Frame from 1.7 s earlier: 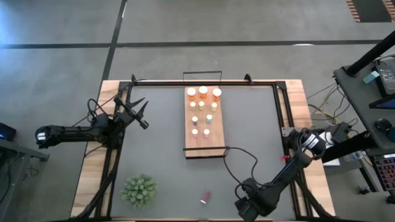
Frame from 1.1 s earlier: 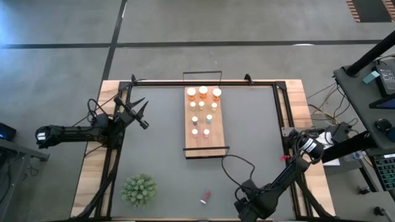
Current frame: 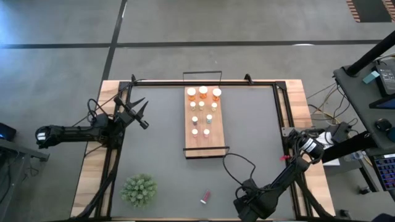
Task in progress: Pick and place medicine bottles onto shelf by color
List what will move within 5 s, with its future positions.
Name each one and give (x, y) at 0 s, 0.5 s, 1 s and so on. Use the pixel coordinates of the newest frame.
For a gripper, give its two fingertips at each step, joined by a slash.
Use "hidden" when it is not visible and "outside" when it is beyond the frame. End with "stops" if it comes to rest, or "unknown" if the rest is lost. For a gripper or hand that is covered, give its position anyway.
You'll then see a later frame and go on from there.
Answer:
pink medicine bottle with white cap: hidden hidden hidden hidden hidden (248, 135) (236, 131) (225, 129) (221, 131) (217, 133) (216, 134)
right gripper: (245, 201)/(250, 204) (249, 198)/(254, 201) (253, 194)/(258, 198) (257, 191)/(262, 195) (252, 159)/(255, 163) (245, 132)/(248, 137) (233, 128)/(236, 133) (223, 126)/(226, 131) (219, 128)/(222, 133) (215, 130)/(218, 136) (215, 130)/(217, 137)

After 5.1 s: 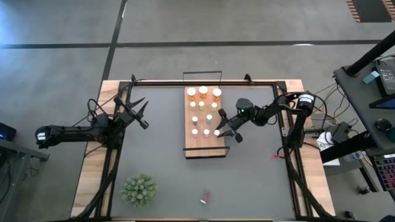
right gripper: (215, 130)/(217, 137) (215, 126)/(219, 134) (221, 124)/(225, 131) (227, 122)/(231, 129) (235, 118)/(242, 124) (234, 130)/(243, 134) (227, 151)/(236, 156) (219, 173)/(228, 179) (209, 186)/(218, 192) (203, 191)/(212, 196) (202, 193)/(211, 198)

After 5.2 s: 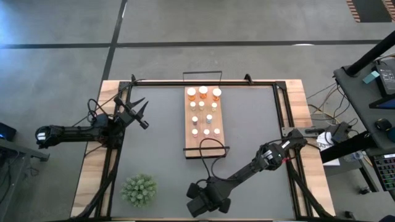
purple medicine bottle with white cap: hidden hidden hidden hidden hidden hidden hidden (228, 114) (225, 113) (220, 112) (218, 115)
right gripper: (201, 194)/(210, 199) (203, 196)/(209, 199) (203, 196)/(208, 199) (218, 197)/(223, 200) (242, 184)/(247, 187) (247, 162)/(251, 166) (238, 141)/(241, 145) (229, 119)/(231, 125) (222, 110)/(224, 116) (218, 109)/(218, 115) (216, 113)/(217, 118)

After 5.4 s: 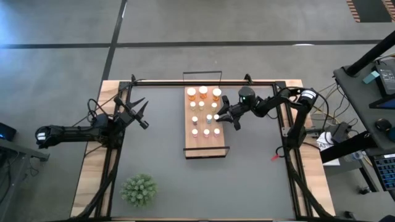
right gripper: (215, 115)/(216, 121) (215, 115)/(216, 121) (214, 116)/(216, 121) (213, 116)/(215, 121) (213, 116)/(216, 121) (213, 116)/(216, 121) (212, 115)/(215, 120) (214, 112)/(216, 117) (220, 101)/(221, 106) (222, 82)/(223, 85) (234, 77)/(236, 79)

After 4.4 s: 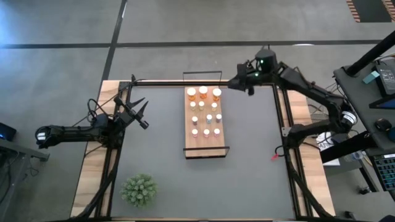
right gripper: (219, 83)/(220, 86) (232, 78)/(233, 80) (241, 73)/(242, 77) (249, 78)/(249, 82) (258, 85)/(257, 87) (266, 88)/(264, 91) (267, 90)/(265, 92) stops

